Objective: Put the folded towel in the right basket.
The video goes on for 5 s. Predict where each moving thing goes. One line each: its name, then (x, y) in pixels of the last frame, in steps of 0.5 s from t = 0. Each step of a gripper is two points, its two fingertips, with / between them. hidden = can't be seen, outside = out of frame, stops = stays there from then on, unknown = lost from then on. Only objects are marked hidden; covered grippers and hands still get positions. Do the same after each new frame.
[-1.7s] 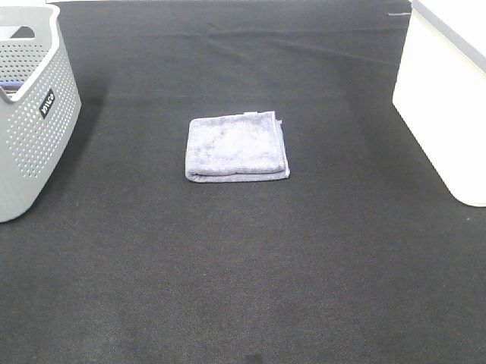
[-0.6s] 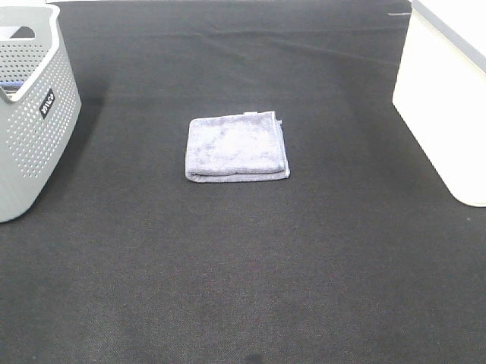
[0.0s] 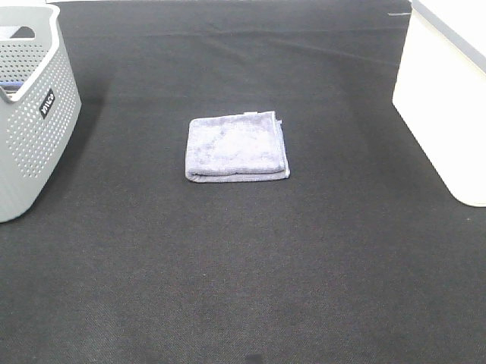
black robot gripper: outside outside outside outside outside outside outside outside outside (319, 47)/(361, 47) (291, 87)/(327, 92)

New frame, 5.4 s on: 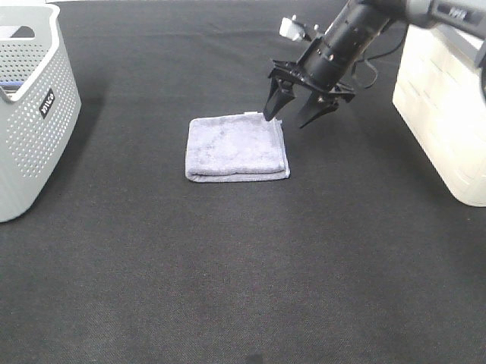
folded lavender towel: (237, 147) (237, 147) (237, 147) (246, 135) (296, 66) (336, 9) hidden hidden hidden hidden hidden
black robot gripper: (268, 120)/(299, 127) (268, 130)/(289, 135) (267, 141)/(279, 143) (270, 132)/(274, 131) (282, 67)/(286, 67) outside outside outside outside outside outside

